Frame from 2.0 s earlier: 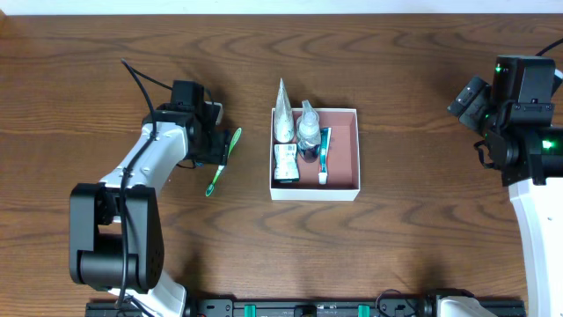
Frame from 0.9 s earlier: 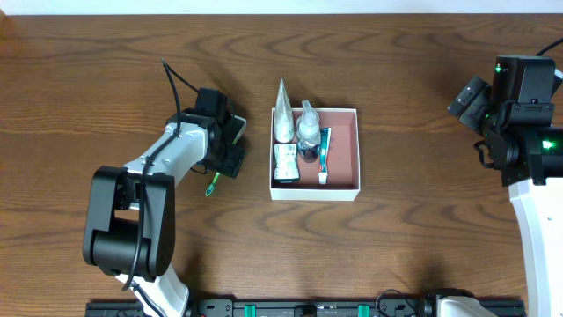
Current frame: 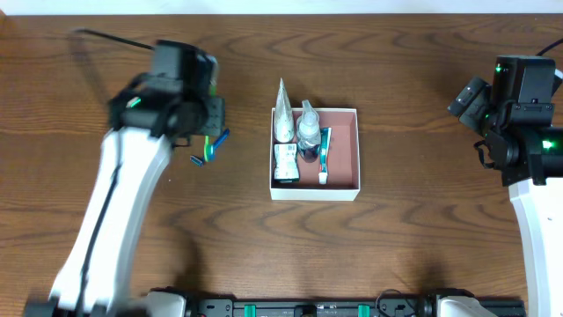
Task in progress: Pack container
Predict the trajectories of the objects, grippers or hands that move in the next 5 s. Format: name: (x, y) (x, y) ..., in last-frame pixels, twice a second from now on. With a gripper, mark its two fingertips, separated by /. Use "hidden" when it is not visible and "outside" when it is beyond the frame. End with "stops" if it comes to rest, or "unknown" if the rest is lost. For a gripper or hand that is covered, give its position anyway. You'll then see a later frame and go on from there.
green and white toothbrush: (211, 115) (288, 94) (342, 115) (340, 135) (335, 150) (333, 156) stops
left gripper: (206, 118)/(216, 119) (281, 108)/(293, 110) (336, 122)/(346, 124) (335, 137)/(345, 139) (329, 142)/(344, 145) (316, 139)/(338, 144) (254, 135)/(279, 140) (186, 134)/(214, 137) (201, 138)/(226, 145) (207, 139)/(228, 148) (211, 140)/(224, 147)

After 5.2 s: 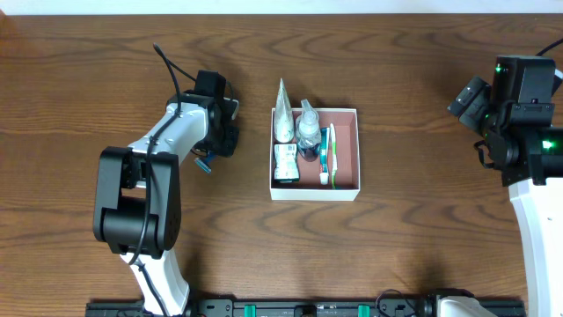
blue razor: (214, 151) (217, 160) (250, 95) (328, 130) (351, 144) (343, 157) stops
left gripper: (214, 142)/(222, 146) (215, 150)/(223, 151) (244, 93)/(254, 94) (323, 127)/(333, 129) (347, 140)/(356, 143) (340, 141)/(360, 146) (315, 155)/(340, 164) (260, 198)/(299, 210) (223, 205)/(271, 221) (205, 175)/(254, 194) (176, 173)/(225, 187)

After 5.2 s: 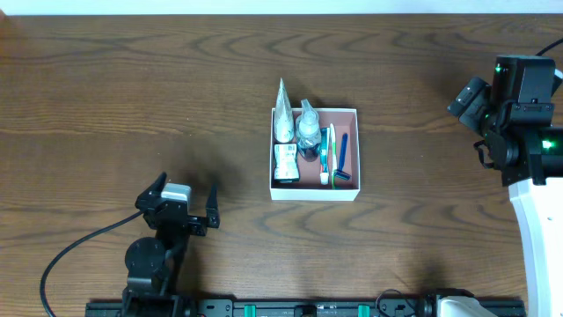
right gripper: (456, 104)/(498, 132) (456, 104)/(498, 132) (456, 104)/(498, 132) (457, 105)/(500, 133) (469, 120)/(516, 148) (470, 146)/(523, 168) (443, 158)/(496, 171) (416, 171)/(468, 173) (410, 174)/(463, 174) stops

